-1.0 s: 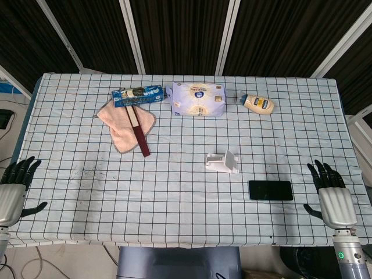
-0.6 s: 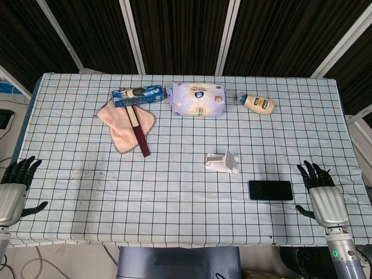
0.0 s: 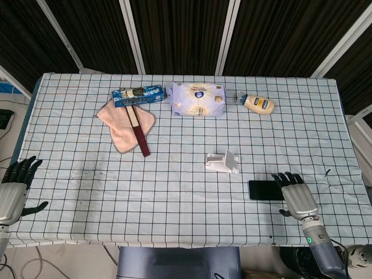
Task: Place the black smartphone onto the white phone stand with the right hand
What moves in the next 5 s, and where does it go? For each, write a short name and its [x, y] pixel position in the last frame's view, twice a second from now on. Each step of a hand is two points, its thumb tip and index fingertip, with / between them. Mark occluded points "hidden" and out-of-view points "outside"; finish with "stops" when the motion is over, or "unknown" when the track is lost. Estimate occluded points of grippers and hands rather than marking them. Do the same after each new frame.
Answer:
black smartphone: [270, 190] [270, 190] [270, 190] [270, 190] [271, 191] [272, 193] [271, 193] [266, 185] [256, 168] [246, 160] [241, 157]
right robot hand: [280, 210]/[271, 174] [274, 206]/[267, 176] [269, 205]/[263, 177] [266, 204]/[261, 177] [266, 203]/[261, 179] [266, 204]/[262, 180] [264, 204]/[261, 181] [258, 196]/[256, 174] [248, 177]/[249, 158] [238, 166]/[242, 150] [234, 163]/[239, 147]

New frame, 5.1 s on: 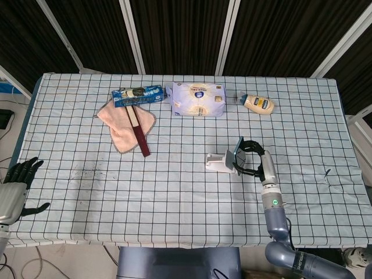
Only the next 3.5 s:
black smartphone: [240, 156] [236, 156] [235, 156] [234, 156] [233, 155] [233, 156] [231, 157] [227, 158]
right robot hand: [234, 163]/[239, 146] [230, 164]/[236, 147] [229, 163]/[235, 146] [229, 163]/[234, 146] [228, 163]/[234, 146] [228, 164]/[233, 147] [227, 166]/[232, 146] [225, 169]/[232, 143]

